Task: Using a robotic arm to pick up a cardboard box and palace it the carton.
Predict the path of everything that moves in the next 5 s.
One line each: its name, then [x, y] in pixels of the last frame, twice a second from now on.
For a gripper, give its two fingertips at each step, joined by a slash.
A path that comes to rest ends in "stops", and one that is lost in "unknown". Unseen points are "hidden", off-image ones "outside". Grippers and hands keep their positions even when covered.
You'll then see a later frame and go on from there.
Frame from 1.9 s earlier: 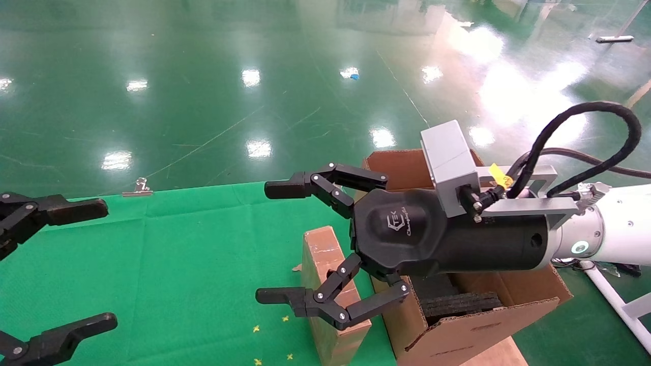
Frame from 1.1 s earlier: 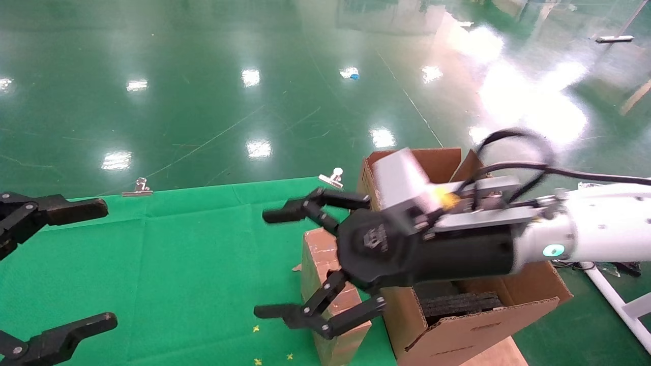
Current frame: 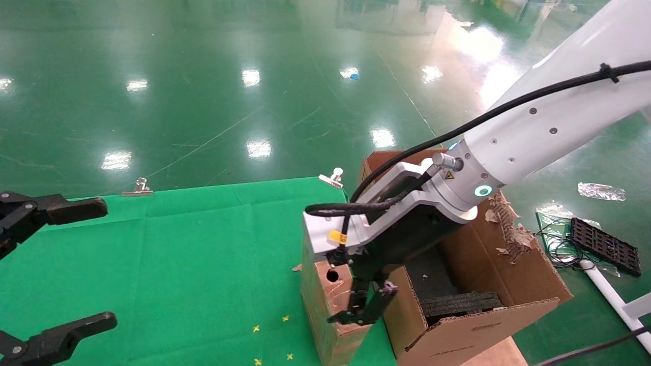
small taped cardboard box: [333, 296] [333, 296] [333, 296] [333, 296] [334, 296] [335, 296] [339, 294] [378, 270] [440, 231] [503, 192] [492, 212]
robot's left gripper: outside outside outside outside outside outside [1, 349]/outside [17, 320]/[13, 258] [23, 296]/[22, 276] [23, 290]/[23, 282] [22, 302]/[20, 272]
robot's right gripper: [313, 318]/[297, 261] [343, 318]/[324, 266] [342, 288]/[341, 240] [314, 283]/[342, 251] [305, 297]/[337, 269] [313, 311]/[343, 283] [323, 310]/[344, 291] [322, 222]/[331, 216] [432, 114]/[438, 112] [488, 188]/[494, 186] [492, 232]/[499, 231]

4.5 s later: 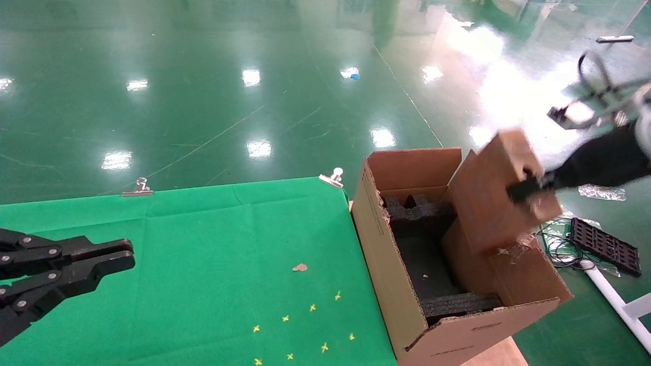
small taped cardboard box: [503, 192] [492, 212] [481, 233] [472, 250] [470, 247] [474, 246] [467, 253] [460, 261] [455, 266] stops
robot's left gripper: [23, 290]/[23, 282] [22, 302]/[20, 272] [12, 331]/[8, 252] outside outside stops
robot's right gripper: [488, 188]/[494, 186] [492, 232]/[499, 231] [479, 248]/[485, 247] [465, 253]/[471, 252] [464, 250]/[470, 249] [467, 244]/[478, 241] [458, 191]/[480, 186] [455, 123]/[484, 114] [389, 138]/[414, 124] [323, 165]/[344, 143] [277, 197]/[294, 158]

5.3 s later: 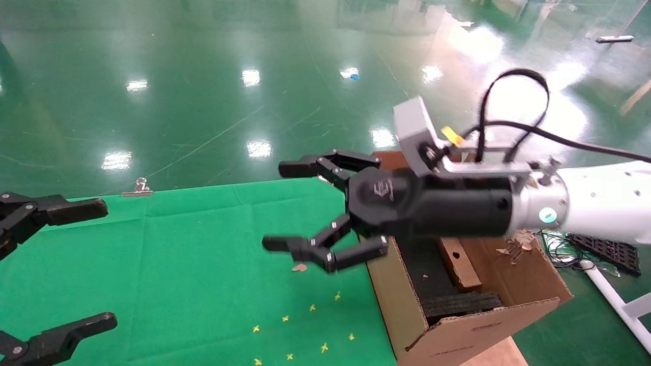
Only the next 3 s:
robot's right gripper: [259, 231]/[272, 172] [249, 297]/[254, 203] [249, 291]/[255, 200] [250, 287]/[256, 198] stops

